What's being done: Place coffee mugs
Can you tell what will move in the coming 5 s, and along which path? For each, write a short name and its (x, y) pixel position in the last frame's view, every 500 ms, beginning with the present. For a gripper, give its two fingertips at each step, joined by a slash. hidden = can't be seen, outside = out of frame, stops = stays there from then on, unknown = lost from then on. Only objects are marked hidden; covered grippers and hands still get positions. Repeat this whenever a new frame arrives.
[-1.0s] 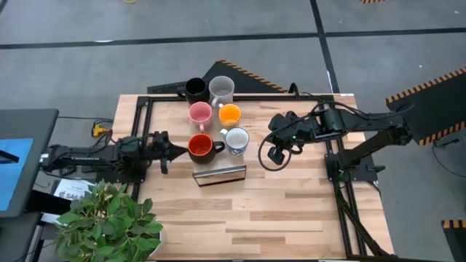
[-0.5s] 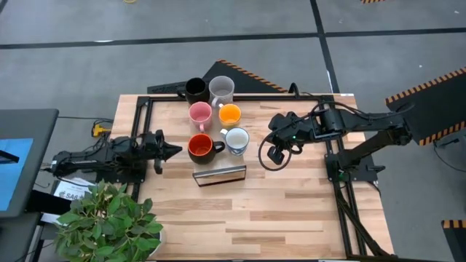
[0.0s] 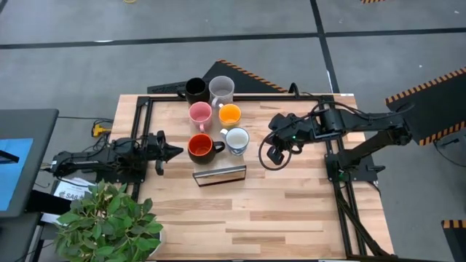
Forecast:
robot's right gripper: (266, 142)/(266, 141) (275, 150)/(275, 150) (281, 149)/(281, 149) (291, 145)/(291, 145) (292, 150)/(292, 150) stops

